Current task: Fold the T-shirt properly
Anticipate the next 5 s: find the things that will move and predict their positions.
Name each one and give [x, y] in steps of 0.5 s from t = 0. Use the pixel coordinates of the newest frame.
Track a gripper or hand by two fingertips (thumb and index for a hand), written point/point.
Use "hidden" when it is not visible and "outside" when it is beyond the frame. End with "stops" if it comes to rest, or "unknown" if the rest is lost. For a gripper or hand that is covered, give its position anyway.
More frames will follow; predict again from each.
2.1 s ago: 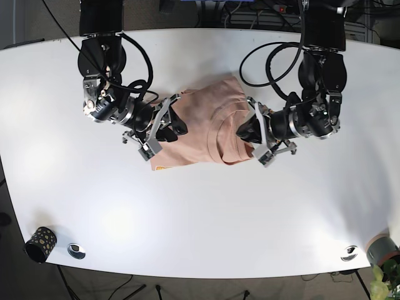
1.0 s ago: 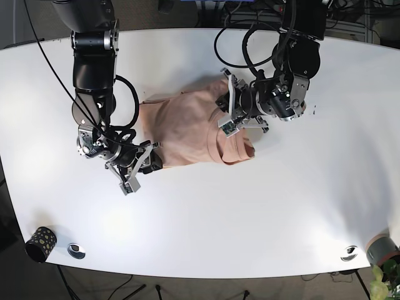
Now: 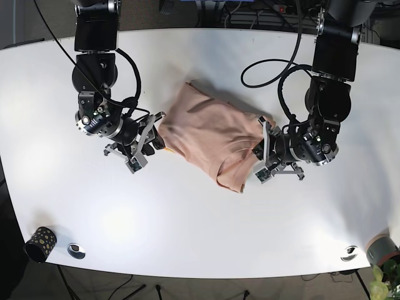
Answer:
pink T-shirt: [214, 134] [213, 134] [211, 135] [205, 139] [217, 135] [230, 132] [242, 128] [244, 127] [244, 127] [264, 133] [326, 134]
robot's left gripper: [259, 155]/[257, 152] [237, 133]/[235, 130] [256, 124]/[253, 121] [267, 138]/[264, 135] [272, 143]/[269, 140] [277, 147]/[266, 140] [274, 148]/[263, 141] [254, 162]/[230, 151] [246, 148]/[221, 137] [260, 137]/[237, 125] [329, 135]/[309, 125]
robot's right gripper: [159, 147]/[150, 151] [161, 147]/[153, 151] [153, 149]/[145, 153] [149, 159]/[140, 163] [139, 166]/[131, 169] [162, 130]/[154, 135] [214, 100]/[207, 108] [193, 113]/[185, 119] [178, 120]/[170, 126] [172, 124]/[164, 129] [173, 125]/[164, 130]

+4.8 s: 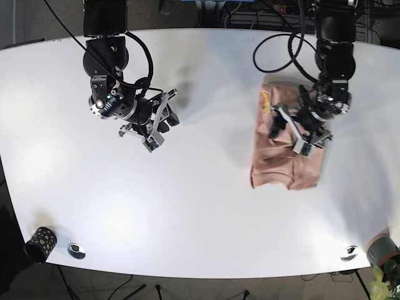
pink T-shirt: [291, 137] [379, 129] [386, 122] [390, 118] stops
robot's left gripper: [296, 137]/[274, 126] [379, 125]/[360, 119] outside/[391, 112] [396, 149]/[376, 144] [357, 161]/[334, 159] [329, 134]/[304, 131] [311, 80]/[287, 77] [304, 25]/[281, 22] outside outside outside
robot's right gripper: [173, 124]/[164, 129] [173, 125]/[164, 131] [173, 128]/[164, 134] [167, 138]/[158, 144] [148, 160]/[138, 165] [123, 143]/[113, 146] [119, 95]/[109, 97] [127, 40]/[117, 42] outside outside [148, 5]/[140, 6]

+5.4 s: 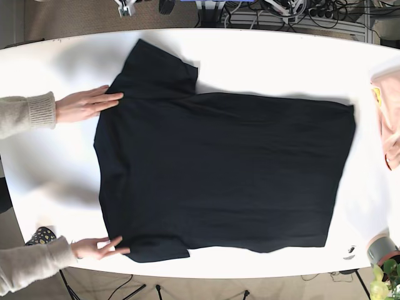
pink T-shirt: [390, 118] [390, 118] [390, 118] [390, 118] [390, 118] [390, 118] [390, 118] [388, 140] [384, 196] [380, 252] [377, 285]
black T-shirt: [212, 164] [193, 161] [187, 155] [184, 152] stops
hand on the left: [99, 113]/[118, 103] [90, 118]/[108, 100] [86, 139]/[99, 109] outside outside outside outside [331, 287]/[337, 274] [344, 282]/[352, 276] [356, 277]/[366, 277] [364, 274]/[375, 278]
hand on the right: [109, 239]/[121, 238] [98, 220]/[118, 223] [85, 243]/[109, 245] outside outside outside outside outside outside outside outside
robot's left gripper: outside/[267, 0] outside outside [307, 15]/[283, 12] [318, 44]/[296, 45] [317, 55]/[295, 56] [317, 59]/[295, 60] [318, 59]/[296, 60] [318, 59]/[296, 60] [318, 59]/[296, 60] [320, 64]/[298, 65]
robot's right gripper: outside outside outside outside [112, 24]/[103, 26] [106, 56]/[97, 56] [93, 72]/[78, 70] [84, 54]/[70, 52] [96, 47]/[83, 44] [120, 50]/[107, 49] [114, 51]/[112, 51]

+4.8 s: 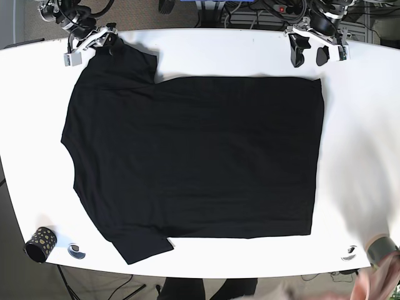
black T-shirt: [184, 152] [184, 152] [183, 152] [187, 147] [192, 141] [197, 136] [201, 131] [206, 131] [209, 146] [213, 151] [214, 153]
robot's left gripper: [320, 60]/[298, 61] [328, 72]/[309, 76] [333, 73]/[317, 80] [322, 85]/[307, 92] [314, 83]/[313, 84] [327, 62]/[326, 62] [336, 54]/[335, 54] [334, 93]/[333, 93] [338, 113]/[337, 113] [339, 120]/[339, 120] [344, 133]/[343, 133]
robot's right gripper: [119, 53]/[109, 51] [109, 52]/[109, 52] [104, 55]/[104, 55] [104, 55]/[104, 55] [105, 55]/[105, 55] [105, 44]/[104, 44] [109, 33]/[108, 33] [105, 76]/[105, 76] [106, 115]/[106, 115] [117, 135]/[116, 135] [116, 144]/[116, 144]

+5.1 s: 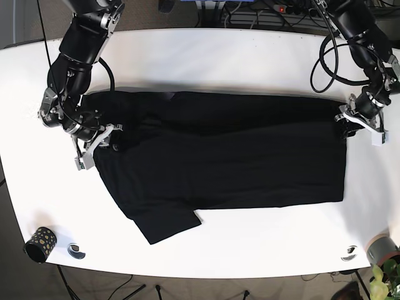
black T-shirt: [214, 154] [214, 154] [214, 154] [214, 151] [213, 148] [213, 146] [221, 118] [224, 109] stops
robot's left gripper: [346, 133]/[340, 135] [362, 134]/[348, 139] [363, 130]/[346, 131] [354, 124]/[336, 121] [351, 120]/[339, 118] [343, 110]/[341, 109] [361, 81]/[359, 81] [370, 79]/[358, 76] [370, 96]/[356, 92] [376, 124]/[362, 120] [376, 130]/[362, 128]
robot's right gripper: [121, 147]/[115, 147] [110, 145]/[89, 149] [102, 112]/[80, 118] [105, 107]/[84, 111] [110, 109]/[90, 113] [101, 101]/[100, 102] [104, 66]/[103, 67] [115, 63]/[95, 68] [112, 83]/[90, 90] [109, 120]/[87, 126] [120, 154]/[101, 159]

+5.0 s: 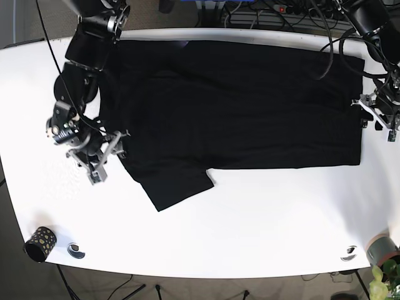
black T-shirt: [224, 111] [224, 111] [224, 111] [224, 111] [224, 111] [224, 111] [223, 115] [225, 111] [227, 101] [228, 88] [225, 82]
robot's left gripper: [376, 130]/[362, 128] [378, 132]/[363, 130] [382, 144]/[368, 144] [387, 147]/[368, 157] [361, 158]/[342, 164] [351, 159]/[350, 160] [346, 169]/[345, 169] [355, 158]/[355, 158] [367, 146]/[366, 146] [371, 126]/[370, 126] [369, 103]/[364, 103]
robot's right gripper: [120, 154]/[101, 159] [135, 167]/[118, 170] [154, 170]/[137, 172] [148, 169]/[143, 170] [147, 169]/[143, 169] [146, 169]/[143, 169] [136, 173]/[135, 173] [119, 167]/[118, 168] [115, 146]/[114, 147] [117, 116]/[116, 117] [119, 102]/[114, 104]

